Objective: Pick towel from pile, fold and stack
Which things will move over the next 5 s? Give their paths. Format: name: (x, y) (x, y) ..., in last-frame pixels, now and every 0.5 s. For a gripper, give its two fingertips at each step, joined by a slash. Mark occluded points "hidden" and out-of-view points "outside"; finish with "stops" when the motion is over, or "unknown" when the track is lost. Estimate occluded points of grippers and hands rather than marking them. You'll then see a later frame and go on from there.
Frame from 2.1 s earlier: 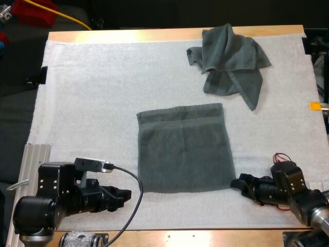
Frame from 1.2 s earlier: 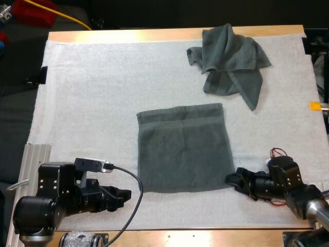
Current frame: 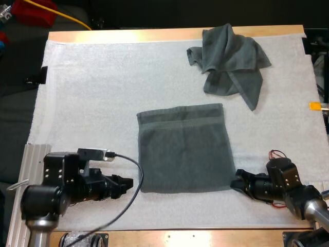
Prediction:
dark gray towel: (184, 150) (184, 150) (184, 150) (184, 150) (184, 151) (184, 151) (184, 151) (184, 152) (181, 158) (179, 167) (179, 161)
robot's left gripper: (119, 177)/(134, 176) (130, 178)/(143, 174) (139, 177)/(150, 170) (142, 179)/(152, 172) (151, 187)/(162, 181) (150, 188)/(160, 183) (152, 186)/(153, 185) (151, 187)/(152, 187) (146, 192)/(146, 192) (142, 205)/(143, 205) (153, 190)/(154, 190)
robot's right gripper: (234, 184)/(235, 184) (234, 184)/(235, 184) (234, 184)/(235, 184) (234, 184)/(235, 184) (234, 184)/(235, 184) (234, 185)/(234, 185) (234, 185)/(234, 185) (230, 185)/(231, 185) (223, 189)/(224, 189) (225, 201)/(226, 201) (211, 187)/(212, 187)

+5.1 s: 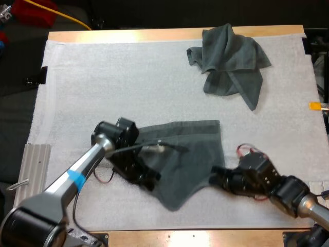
dark gray towel: (179, 158) (179, 153) (179, 148) (179, 143) (179, 141) stops
robot's left gripper: (156, 183)/(157, 183) (154, 144)/(155, 144) (150, 131)/(151, 131) (143, 129)/(144, 129) (140, 130)/(155, 126) (137, 126)/(154, 123) (127, 125)/(146, 124) (116, 131)/(135, 132) (119, 128)/(137, 129) (119, 120)/(137, 121) (120, 121)/(138, 121)
robot's right gripper: (212, 179)/(213, 179) (218, 149)/(218, 150) (215, 130)/(216, 130) (219, 127)/(220, 128) (211, 117)/(222, 123) (216, 122)/(233, 124) (226, 138)/(244, 137) (234, 158)/(254, 154) (240, 154)/(263, 149) (237, 141)/(260, 134) (236, 131)/(257, 128)

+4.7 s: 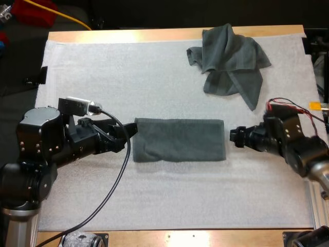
dark gray towel: (179, 140) (179, 140) (179, 140) (179, 140) (180, 140) (183, 140) (191, 140) (217, 143) (230, 142) (222, 143) (214, 144)
robot's left gripper: (119, 120)/(137, 121) (120, 121)/(138, 122) (120, 124)/(137, 124) (120, 124)/(137, 124) (120, 125)/(137, 124) (120, 129)/(137, 128) (115, 139)/(134, 136) (117, 148)/(136, 145) stops
robot's right gripper: (232, 135)/(255, 128) (240, 129)/(258, 128) (234, 132)/(248, 134) (221, 132)/(234, 135) (203, 136)/(217, 139) (208, 140)/(210, 141) (221, 137)/(222, 137) (253, 139)/(254, 139) (259, 132)/(260, 132) (220, 138)/(220, 137) (211, 139)/(212, 139)

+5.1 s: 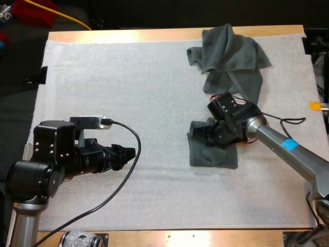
robot's left gripper: (117, 148)/(136, 145) (117, 148)/(136, 145) (117, 148)/(136, 145) (117, 148)/(136, 145) (117, 148)/(136, 145) (117, 148)/(136, 145) (117, 147)/(136, 144) (133, 141)/(150, 139) (161, 135)/(181, 134) (187, 137)/(207, 134) (188, 141)/(208, 135)
robot's right gripper: (209, 140)/(210, 140) (197, 141)/(210, 139) (181, 148)/(199, 144) (175, 155)/(193, 150) (181, 137)/(201, 130) (203, 136)/(226, 126) (219, 142)/(244, 130) (221, 142)/(247, 128) (228, 146)/(256, 131) stops

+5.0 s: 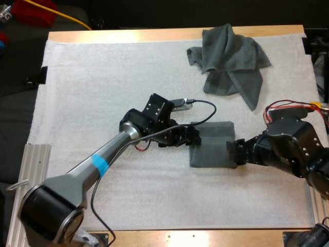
dark gray towel: (213, 145) (213, 145) (213, 145) (213, 145) (215, 145) (205, 143) (172, 142) (134, 143) (119, 143) (103, 143) (90, 144)
robot's left gripper: (188, 141)/(208, 135) (194, 147)/(213, 139) (194, 152)/(212, 142) (204, 158)/(223, 148) (212, 155)/(220, 151) (212, 148)/(213, 148) (176, 137)/(177, 137) (133, 139)/(134, 139) (103, 133)/(104, 133) (89, 140)/(90, 140) (82, 139)/(83, 139)
robot's right gripper: (228, 146)/(256, 131) (228, 146)/(256, 131) (229, 147)/(257, 132) (229, 147)/(257, 132) (233, 148)/(261, 132) (233, 149)/(261, 132) (231, 150)/(258, 134) (216, 149)/(241, 132) (206, 148)/(230, 132) stops

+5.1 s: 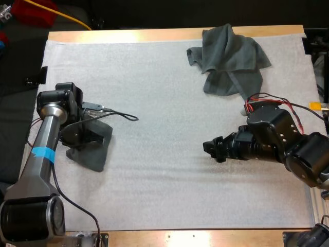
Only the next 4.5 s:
dark gray towel: (90, 144) (88, 145) (81, 146) stops
robot's left gripper: (80, 139)/(81, 139) (74, 139)/(83, 138) (53, 138)/(78, 137) (77, 139)/(100, 136) (71, 144)/(94, 141) (60, 147)/(79, 135) (53, 143)/(70, 128) (57, 147)/(73, 132) (55, 148)/(71, 134) (65, 145)/(71, 140)

